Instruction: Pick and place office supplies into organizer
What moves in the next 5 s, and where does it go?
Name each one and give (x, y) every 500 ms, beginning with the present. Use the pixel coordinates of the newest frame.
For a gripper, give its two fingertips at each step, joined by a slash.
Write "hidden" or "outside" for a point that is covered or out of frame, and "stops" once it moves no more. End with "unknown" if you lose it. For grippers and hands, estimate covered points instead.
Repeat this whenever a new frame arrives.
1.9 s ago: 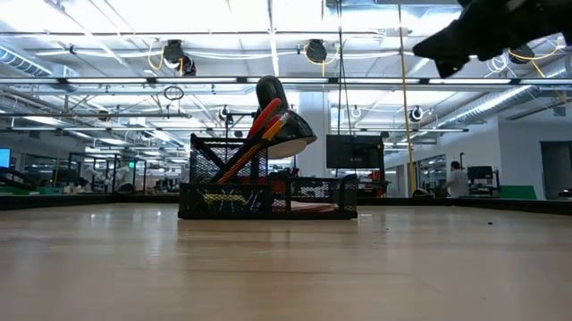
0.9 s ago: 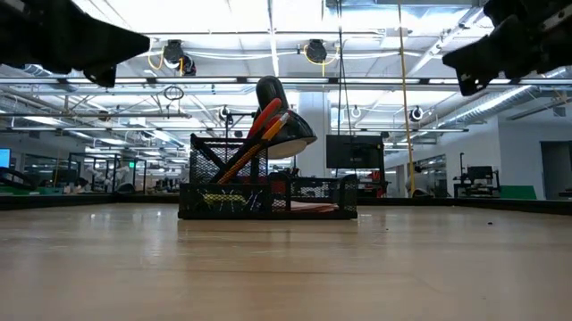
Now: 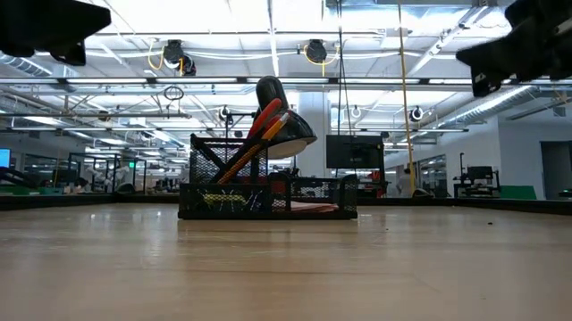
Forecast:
robot's left gripper: (107, 12)/(107, 11) (146, 38)/(146, 38) (152, 57)/(152, 57) (166, 57)/(166, 57) (146, 41)/(146, 41) (137, 50)/(137, 50) (123, 39)/(123, 39) (119, 63)/(119, 63) (119, 65)/(119, 65) (119, 67)/(119, 67) (123, 70)/(123, 70)
robot's right gripper: (461, 51)/(461, 51) (459, 68)/(459, 68) (457, 73)/(457, 73) (458, 57)/(458, 57) (461, 55)/(461, 55) (460, 55)/(460, 55) (464, 48)/(464, 48) (461, 64)/(461, 64) stops

